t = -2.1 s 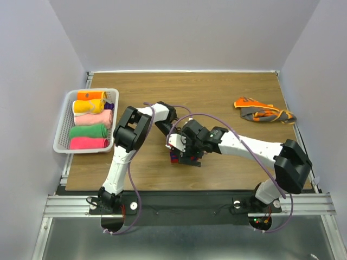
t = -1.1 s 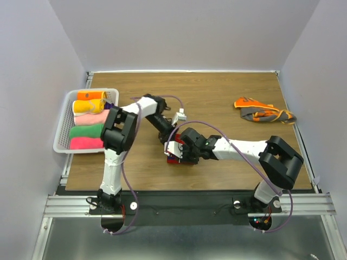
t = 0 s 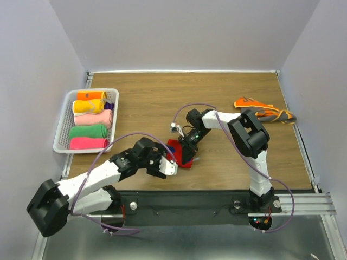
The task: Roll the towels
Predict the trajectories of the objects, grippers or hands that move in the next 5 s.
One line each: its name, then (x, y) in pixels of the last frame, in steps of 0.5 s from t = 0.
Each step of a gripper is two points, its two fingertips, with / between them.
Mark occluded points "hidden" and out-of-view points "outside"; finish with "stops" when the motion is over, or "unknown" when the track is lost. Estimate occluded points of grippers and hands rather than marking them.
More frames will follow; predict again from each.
robot's left gripper: (164, 147)/(162, 165) (177, 155)/(172, 169) (178, 160)/(177, 164) (182, 163)/(181, 167) (182, 161)/(182, 164) (181, 161)/(181, 163) (179, 162)/(179, 163) (173, 152)/(174, 156) (145, 116)/(150, 128) (161, 146)/(160, 163) (176, 152)/(172, 167)
robot's right gripper: (183, 164)/(183, 163) (185, 165)/(185, 164) (186, 159)/(186, 156) (200, 122)/(205, 113) (210, 141)/(216, 128) (192, 161)/(193, 144) (186, 168)/(186, 153) (184, 165)/(184, 159) (183, 165)/(183, 161) stops

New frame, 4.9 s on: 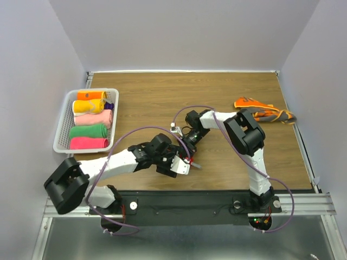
red towel with blue pattern: (178, 158) (180, 157) (181, 156) (180, 156) (179, 158) (180, 158) (181, 158) (177, 162) (154, 136) (118, 118) (80, 118)
robot's left gripper: (175, 151)/(171, 167) (176, 156)/(175, 161) (177, 156)/(176, 161) (176, 152)/(174, 163) (176, 150)/(172, 166) (179, 154)/(174, 168) (179, 157)/(177, 165) (173, 166)/(171, 173) (160, 138)/(160, 144) (105, 101)/(105, 108) (84, 110)/(85, 116)
robot's right gripper: (182, 165)/(183, 164) (182, 165)/(184, 163) (184, 163)/(187, 159) (184, 162)/(185, 161) (183, 164)/(184, 164) (183, 165)/(183, 165) (184, 165)/(184, 165) (191, 131)/(193, 131) (195, 129)/(199, 128) (196, 131)/(200, 131) (196, 132)/(200, 132)

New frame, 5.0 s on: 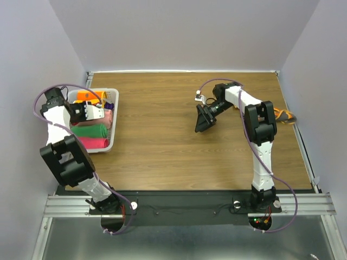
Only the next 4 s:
robot's left gripper: (84, 110)/(85, 116) (83, 120)/(84, 125) (84, 121)/(85, 127) (85, 119)/(87, 125) (85, 117)/(87, 126) (83, 113)/(87, 130) (80, 111)/(85, 129) (102, 67)/(116, 86) (142, 90)/(157, 98)
robot's right gripper: (196, 132)/(200, 132) (196, 134)/(201, 134) (197, 136)/(202, 137) (197, 136)/(203, 137) (196, 135)/(203, 136) (197, 136)/(202, 136) (198, 137)/(203, 136) (212, 120)/(219, 118) (221, 124)/(235, 123)

